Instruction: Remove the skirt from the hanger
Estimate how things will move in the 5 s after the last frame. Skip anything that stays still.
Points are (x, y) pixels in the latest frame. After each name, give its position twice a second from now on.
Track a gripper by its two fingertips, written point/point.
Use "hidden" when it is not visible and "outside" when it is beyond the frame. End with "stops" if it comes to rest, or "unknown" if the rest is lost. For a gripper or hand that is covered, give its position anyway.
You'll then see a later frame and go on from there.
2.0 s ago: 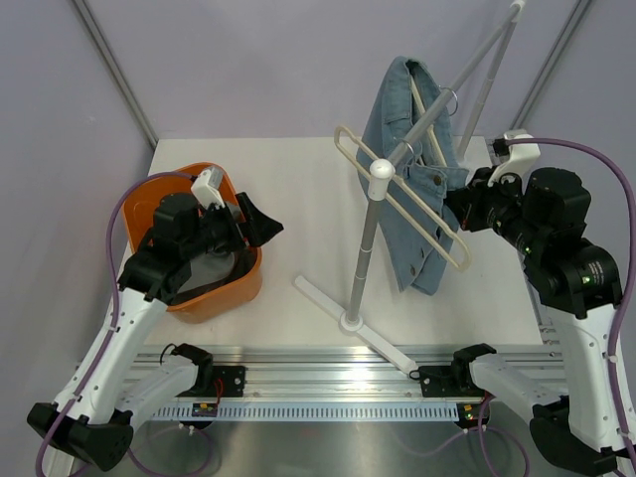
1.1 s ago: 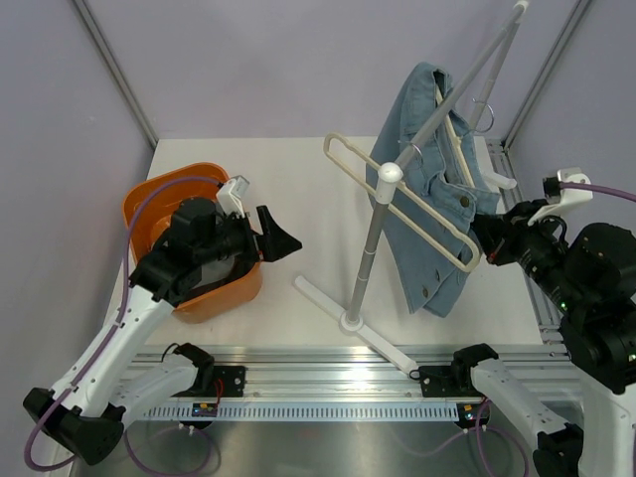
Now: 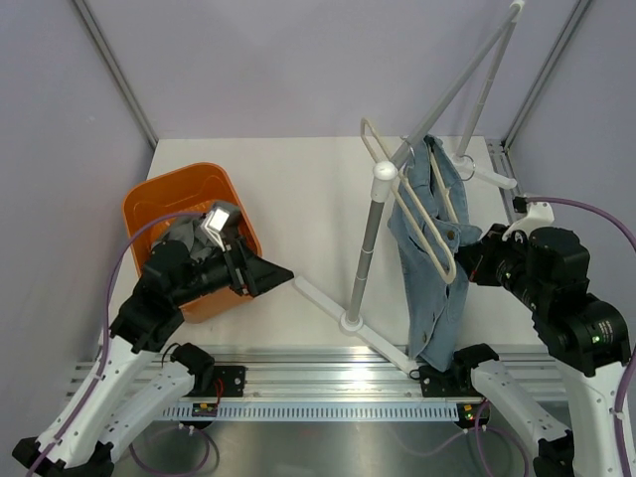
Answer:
blue denim skirt: (434, 250) (428, 251) (418, 252) (403, 250) (383, 240) (369, 236) (363, 243) (360, 250) (353, 258) stops
cream hanger: (441, 193) (434, 191) (417, 191) (400, 190) (377, 181) (361, 178) (348, 191) (338, 207) (332, 214) stops
robot's left gripper: (277, 269)/(293, 272) (273, 270)/(285, 274) (270, 270)/(290, 266) (262, 263)/(283, 256) (257, 250)/(282, 245) (253, 238)/(283, 236) (246, 227)/(279, 223) (286, 212)/(301, 211) (317, 191)/(337, 192) (325, 196)/(340, 198) (331, 206)/(331, 206)
robot's right gripper: (459, 251)/(459, 251) (460, 241)/(460, 241) (449, 246)/(449, 246) (429, 239)/(430, 239) (403, 224)/(404, 224) (388, 218)/(389, 218) (381, 219)/(381, 219) (374, 244)/(374, 244) (367, 244)/(367, 244) stops

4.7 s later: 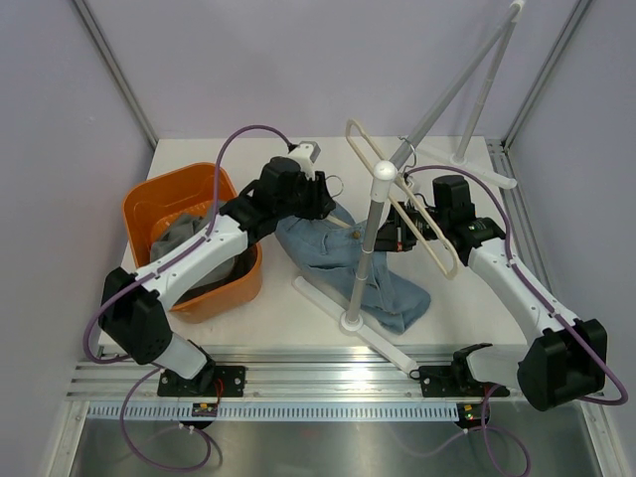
blue denim skirt: (352, 261) (350, 259) (346, 255) (350, 252) (343, 242) (329, 228) (327, 228) (326, 229) (333, 231) (348, 241) (356, 252)
cream hanger: (332, 219) (330, 213) (331, 210) (333, 211) (326, 206) (318, 197) (317, 199) (316, 203) (315, 203) (322, 205) (333, 210)
robot's left gripper: (325, 204)/(334, 205) (325, 208)/(325, 208) (327, 190)/(327, 190) (333, 186)/(333, 186) (312, 187)/(312, 187) (308, 178)/(308, 178) (306, 180)/(306, 180) (306, 186)/(306, 186) (305, 185)/(305, 185) (306, 199)/(306, 199) (312, 191)/(312, 191)
robot's right gripper: (366, 247)/(366, 247) (364, 242)/(375, 239) (373, 250)/(386, 246) (391, 250)/(391, 250) (392, 251)/(402, 250) (387, 259)/(410, 257) (382, 235)/(411, 231) (379, 223)/(393, 219) (393, 228)/(393, 228) (418, 242)/(418, 242) (410, 266)/(411, 266)

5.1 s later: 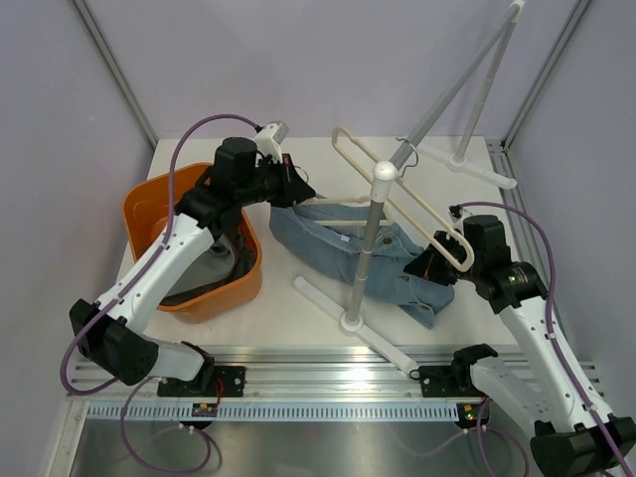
blue denim skirt: (358, 255) (350, 260) (345, 262) (345, 262) (345, 262) (345, 262) (345, 262) (345, 262) (350, 265) (352, 266) (336, 240)
cream hanger: (336, 211) (333, 220) (332, 225) (335, 223) (338, 220) (347, 220) (377, 225) (463, 215) (470, 207) (471, 206) (463, 164)
cream hanger: (402, 198) (402, 197) (402, 197) (402, 197) (402, 198) (398, 198) (383, 197) (415, 196) (398, 195) (401, 199) (411, 195)
robot's left gripper: (314, 191)/(314, 191) (318, 200)/(318, 200) (325, 201)/(325, 201) (332, 205)/(332, 205) (337, 204)/(337, 204) (340, 199)/(346, 201) (292, 189)/(327, 198) (287, 223)/(321, 232) (303, 240)/(334, 250) (325, 249)/(326, 249) (305, 212)/(307, 212)
robot's right gripper: (409, 269)/(410, 270) (402, 256)/(433, 263) (392, 241)/(405, 241) (385, 238)/(399, 235) (377, 241)/(388, 239) (374, 245)/(374, 245) (398, 253)/(398, 253) (457, 245)/(457, 245) (465, 240)/(465, 240) (469, 239)/(469, 239) (465, 205)/(465, 205)

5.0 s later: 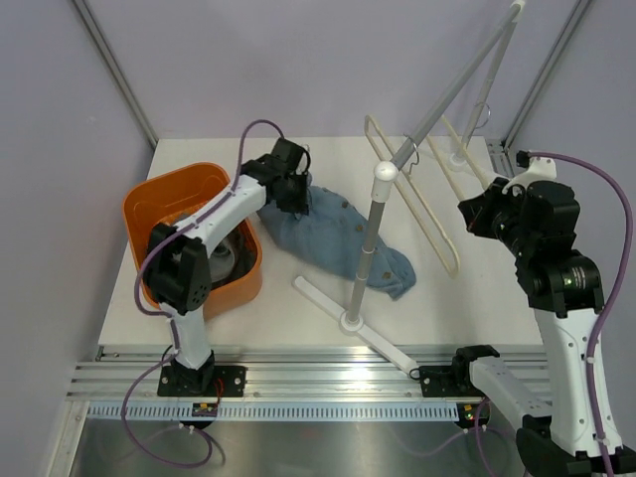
blue denim skirt: (336, 240) (287, 182) (262, 154) (176, 164) (200, 196) (219, 223) (221, 237) (222, 243) (225, 241) (220, 241) (220, 241)
cream hanger: (463, 163) (447, 131) (456, 117) (447, 121) (441, 122) (433, 126) (425, 143) (426, 142) (429, 141) (420, 135) (430, 137)
cream hanger: (411, 195) (394, 190) (405, 195) (403, 187) (398, 186) (392, 186) (385, 181) (395, 191) stops
white and grey clothes rack: (412, 179) (407, 177) (410, 178) (410, 178) (408, 177) (403, 175) stops
robot's left gripper: (305, 212)/(307, 212) (278, 149)/(280, 149) (239, 115)/(242, 115) (142, 107)/(146, 106) (199, 161)/(203, 161) (180, 191)/(183, 190) (183, 232)/(186, 230) (208, 253)/(211, 252) (177, 254)/(210, 240) (188, 221)/(221, 208) (217, 243)/(247, 236)
robot's right gripper: (465, 205)/(465, 205) (458, 175)/(458, 175) (468, 169)/(468, 169) (464, 170)/(464, 170) (459, 174)/(459, 174) (451, 174)/(451, 174) (447, 188)/(447, 188) (448, 188)/(448, 188) (432, 193)/(463, 186) (431, 200)/(467, 192) (429, 202)/(465, 195)

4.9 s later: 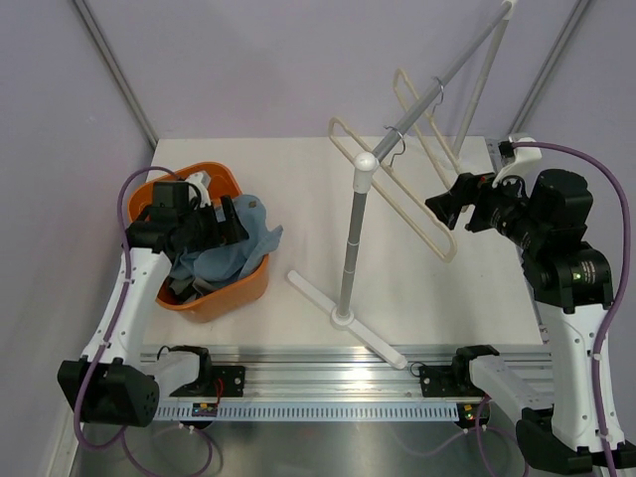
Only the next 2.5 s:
blue denim skirt: (220, 241) (220, 241) (215, 240) (209, 239) stops
robot's left gripper: (217, 243)/(247, 235) (219, 240)/(219, 240) (182, 243)/(182, 243) (154, 238)/(190, 227) (154, 206)/(192, 187) (232, 245)/(257, 234)
robot's right gripper: (430, 201)/(466, 194) (428, 203)/(464, 197) (426, 207)/(462, 201) (433, 209)/(470, 208) (446, 221)/(484, 220) (466, 259)/(503, 267)

